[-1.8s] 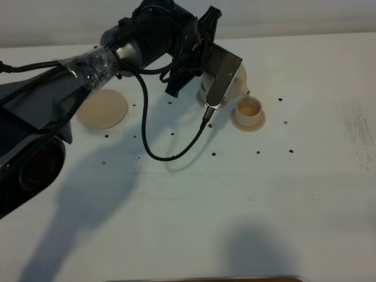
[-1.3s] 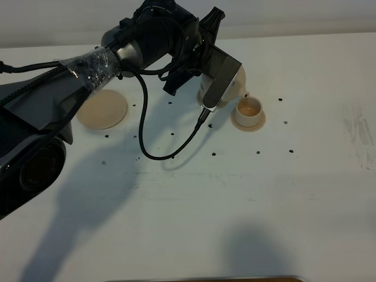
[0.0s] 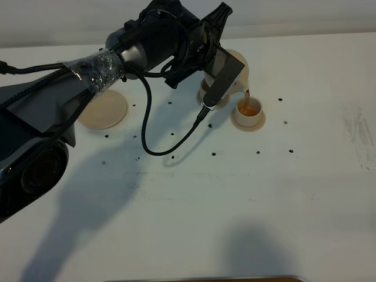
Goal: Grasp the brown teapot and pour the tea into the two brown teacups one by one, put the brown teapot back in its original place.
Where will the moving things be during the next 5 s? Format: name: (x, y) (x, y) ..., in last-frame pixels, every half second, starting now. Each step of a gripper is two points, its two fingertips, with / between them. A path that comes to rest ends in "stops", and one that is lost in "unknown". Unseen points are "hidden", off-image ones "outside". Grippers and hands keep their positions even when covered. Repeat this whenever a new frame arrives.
brown teapot: (227, 72) (228, 70) (229, 68) (229, 66) (228, 65) (229, 66) (230, 66) stops
black gripper: (209, 57)/(206, 52) (210, 54)/(208, 50) (212, 52)/(209, 47) (213, 49)/(210, 45) (213, 48)/(210, 43) (214, 48)/(212, 43) (217, 48)/(214, 43) (217, 48)/(214, 44) (219, 49)/(216, 44) stops

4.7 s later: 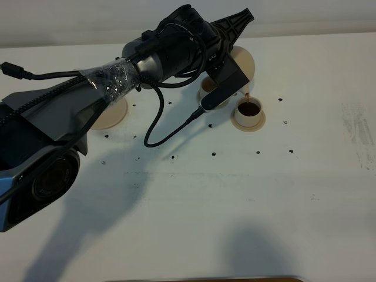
brown teapot: (233, 67) (233, 67) (232, 76) (230, 71) (223, 76) (218, 96) (215, 110) (213, 124) (200, 107) (184, 84) (176, 72)
black gripper: (221, 48)/(218, 43) (221, 48)/(218, 43) (219, 58)/(216, 53) (213, 55)/(211, 50) (201, 68)/(198, 63) (194, 97)/(191, 92) (194, 116)/(190, 112) (193, 136)/(188, 132) (179, 117)/(174, 113) (160, 88)/(157, 83) (152, 72)/(149, 67)

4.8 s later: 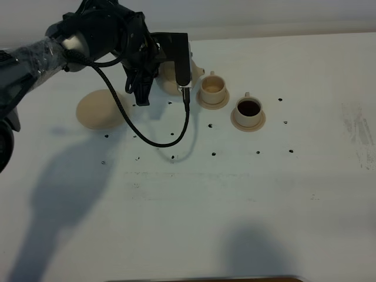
brown teapot: (177, 75) (174, 67) (178, 63) (183, 59) (185, 58) (185, 56) (186, 54) (188, 52) (191, 49) (194, 47) (197, 46)
black gripper: (153, 76)/(150, 71) (149, 63)/(147, 58) (155, 56)/(153, 51) (161, 50)/(159, 45) (166, 45)/(164, 40) (167, 40)/(165, 35) (171, 36)/(168, 32) (174, 33)/(172, 28) (179, 29)/(176, 25) (182, 27)/(180, 23) (187, 25)/(184, 21)

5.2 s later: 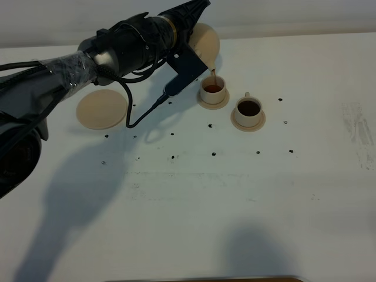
brown teapot: (199, 45) (199, 44) (200, 44) (199, 43) (199, 43) (202, 43) (202, 43) (201, 43) (198, 43) (194, 42) (174, 67)
black gripper: (189, 24)/(186, 20) (190, 23)/(187, 19) (191, 23)/(188, 18) (192, 22)/(189, 18) (193, 22)/(190, 18) (196, 21)/(193, 17) (196, 21)/(193, 17) (195, 21)/(192, 17) (186, 23)/(183, 19) (177, 25)/(175, 20) (151, 64)/(148, 60)

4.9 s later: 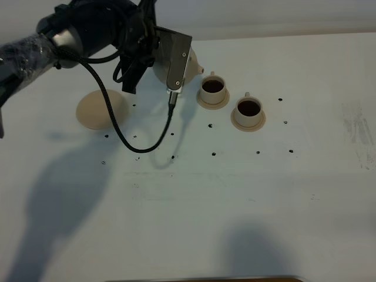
brown teapot: (175, 66) (169, 72) (164, 92) (150, 84) (135, 76) (119, 87) (102, 98) (93, 105) stops
black gripper: (150, 60)/(148, 55) (152, 88)/(146, 85) (148, 109)/(142, 106) (134, 101)/(128, 98) (119, 94)/(113, 91) (104, 106)/(98, 103) (89, 118)/(83, 116) (80, 126)/(74, 124) (83, 125)/(73, 123) (86, 122)/(72, 120) outside

